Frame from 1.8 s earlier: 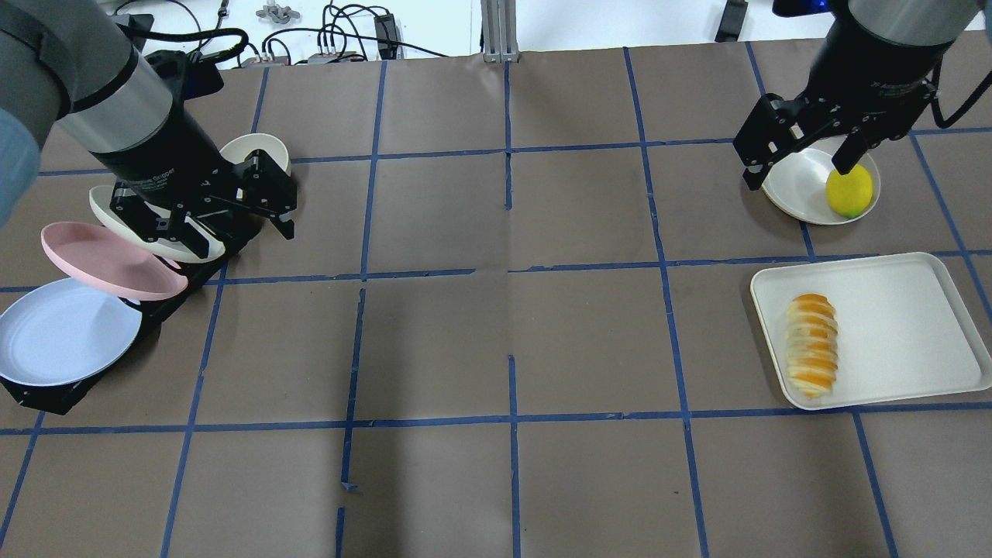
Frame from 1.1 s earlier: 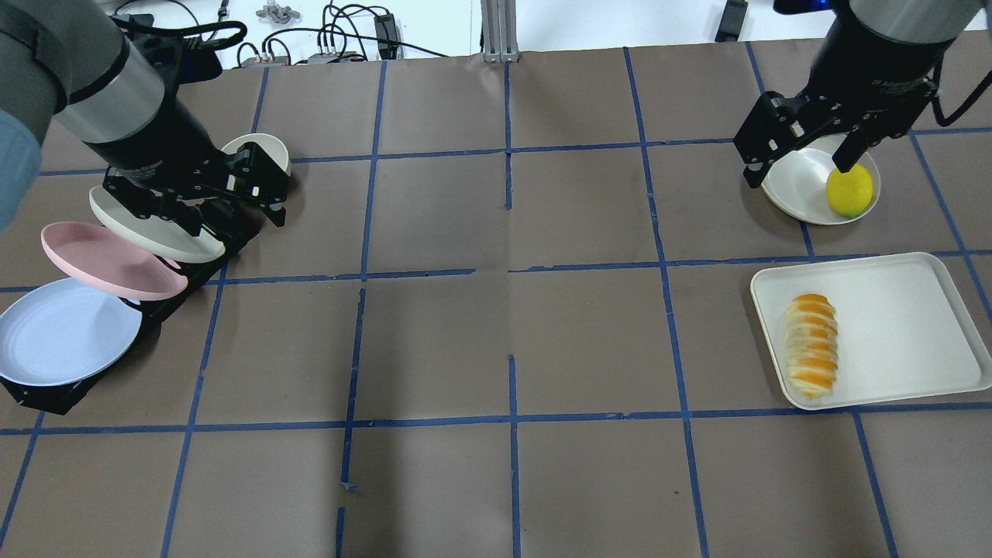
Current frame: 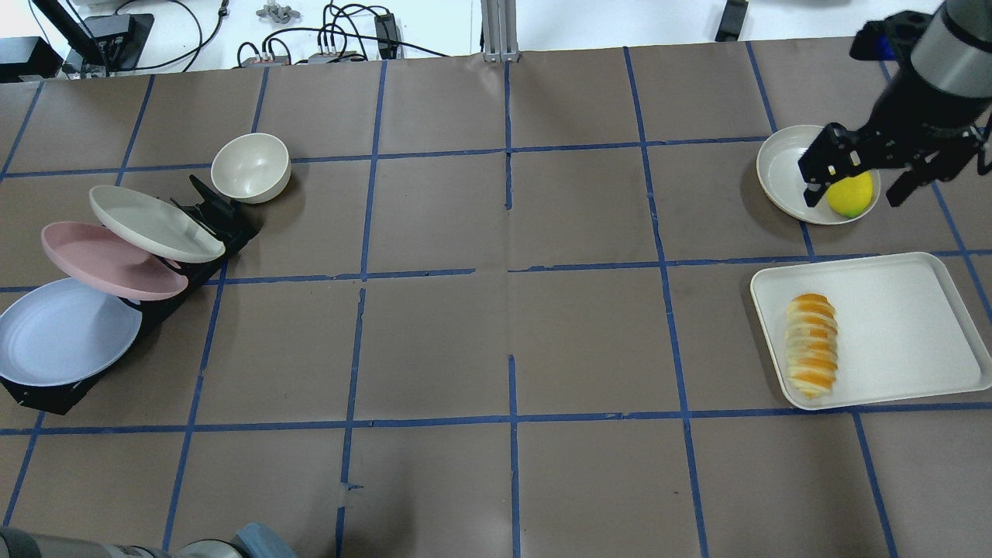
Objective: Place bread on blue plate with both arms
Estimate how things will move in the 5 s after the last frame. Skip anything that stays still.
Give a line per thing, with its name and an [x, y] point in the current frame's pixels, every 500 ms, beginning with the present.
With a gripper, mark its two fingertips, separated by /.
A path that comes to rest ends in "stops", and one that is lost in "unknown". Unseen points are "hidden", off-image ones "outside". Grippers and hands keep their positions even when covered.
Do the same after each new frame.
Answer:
striped bread loaf: [812, 344] [812, 344] [812, 344] [812, 344] [810, 346] [809, 349] [810, 357] [851, 343] [861, 294] [804, 251] [746, 230]
blue plate: [67, 332] [67, 332] [67, 332] [67, 332] [57, 329] [50, 330] [37, 323] [8, 310] [28, 298] [141, 264] [319, 242]
robot's left gripper: outside outside [0, 262]/[27, 282] [28, 286]/[51, 302] [22, 307]/[44, 320] [32, 316]/[38, 319] [24, 302]/[24, 302] outside outside [108, 259]/[108, 259] [296, 238]/[296, 238]
robot's right gripper: [809, 202]/[887, 202] [817, 277]/[888, 290] [802, 290]/[869, 308] [783, 301]/[844, 318] [775, 324]/[835, 341] [779, 328]/[828, 341] [798, 337]/[810, 339] [836, 322]/[846, 324] [869, 262]/[879, 263] [784, 223]/[793, 222] [721, 199]/[730, 197]

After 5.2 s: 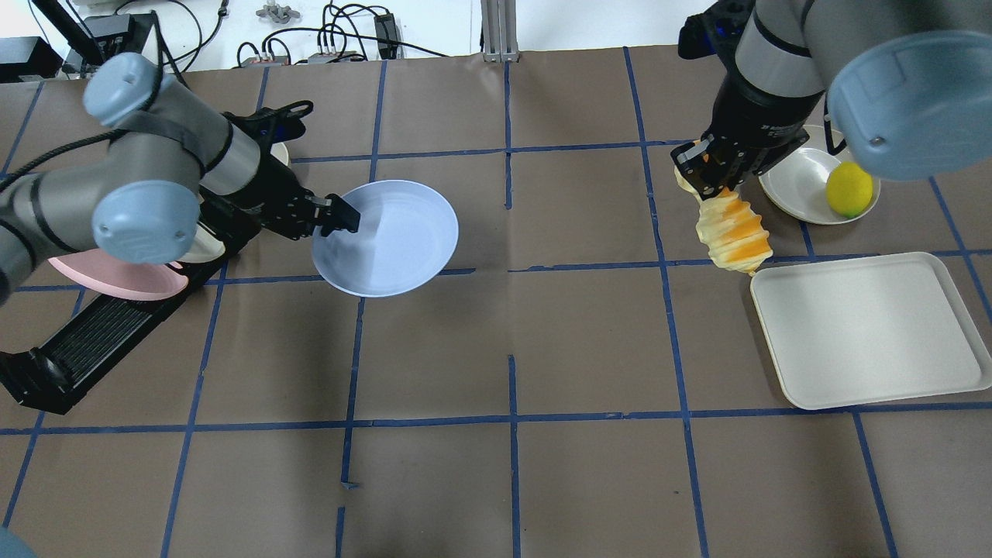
striped bread loaf: [729, 223] [694, 235] [660, 246] [660, 246] [654, 246] [608, 261] [548, 270] [527, 267] [523, 262] [524, 264] [513, 269]
blue plate: [384, 237] [423, 242] [462, 247] [505, 267] [516, 265] stops
robot's left gripper: [339, 240]/[339, 240] [379, 248]/[379, 248] [413, 254]/[413, 254] [453, 258]/[453, 258] [409, 249]/[450, 242] [303, 223]/[360, 219] [216, 195]/[283, 198] [173, 200]/[247, 203] [181, 208]/[256, 210] [183, 198]/[258, 201] [192, 207]/[267, 207]
robot's right gripper: [706, 201]/[714, 198] [660, 216]/[668, 213] [636, 223]/[644, 220] [635, 223]/[643, 220] [631, 223]/[638, 220] [587, 238]/[594, 235] [527, 247]/[534, 245] [511, 245]/[517, 242] [506, 242]/[512, 240] [506, 246]/[513, 243] [493, 253]/[525, 237]

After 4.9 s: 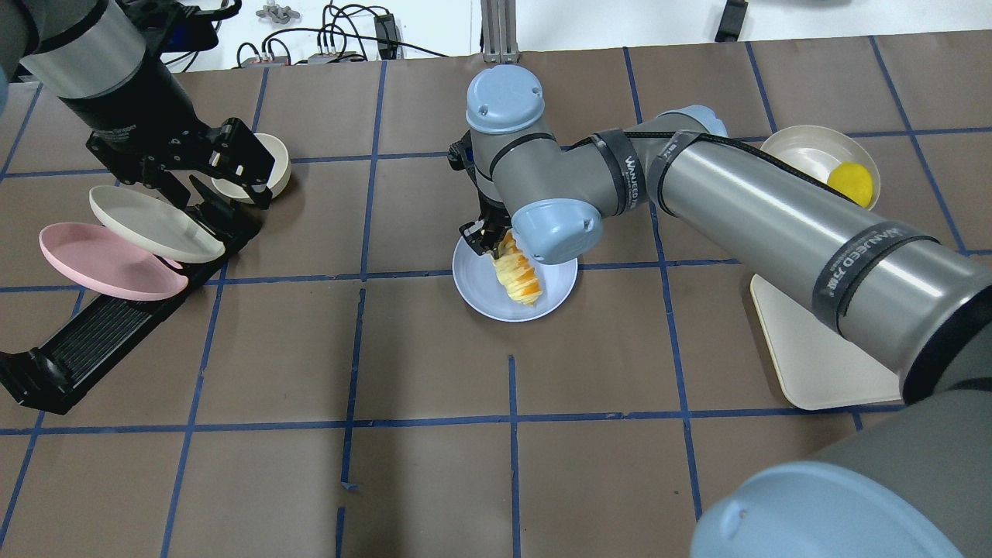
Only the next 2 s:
striped bread loaf: [516, 268] [500, 274] stops
robot's left gripper: [190, 203]/[266, 203] [195, 215]/[270, 215] [196, 221]/[274, 212] [199, 232]/[276, 221] [199, 232]/[276, 222]
robot's right gripper: [498, 251]/[521, 240] [487, 251]/[536, 226] [537, 201]/[595, 179] [634, 138]/[705, 125] [694, 154]/[777, 143]

